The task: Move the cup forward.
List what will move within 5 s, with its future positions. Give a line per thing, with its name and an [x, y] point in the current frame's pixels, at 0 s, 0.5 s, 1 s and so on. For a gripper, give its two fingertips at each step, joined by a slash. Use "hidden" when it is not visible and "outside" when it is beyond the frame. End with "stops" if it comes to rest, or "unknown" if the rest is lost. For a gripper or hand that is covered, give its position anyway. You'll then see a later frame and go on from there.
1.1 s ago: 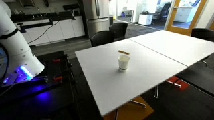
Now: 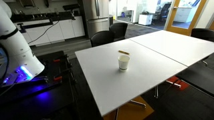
gripper: outside outside outside [124, 16]/[122, 12] [122, 34]/[122, 29] [121, 38]/[121, 33] [120, 48]/[120, 42] [126, 56]/[124, 50] [126, 65]/[125, 58] [127, 67]/[125, 60] [127, 68]/[126, 65]

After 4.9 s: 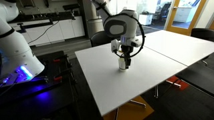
white paper cup: [124, 63] [126, 64] [124, 62] [120, 49] [112, 43] [103, 41] [98, 40] [100, 41] [102, 42] [104, 43] [104, 43]
gripper: [127, 68]/[126, 64] [127, 67]/[127, 66] [125, 64]/[125, 64] [122, 52]/[122, 51] [114, 44]/[114, 44] [106, 42]/[106, 42] [100, 41]/[100, 41] [102, 41]/[102, 41] [106, 43]/[105, 43] [107, 43]/[104, 42] [108, 40]/[103, 37]

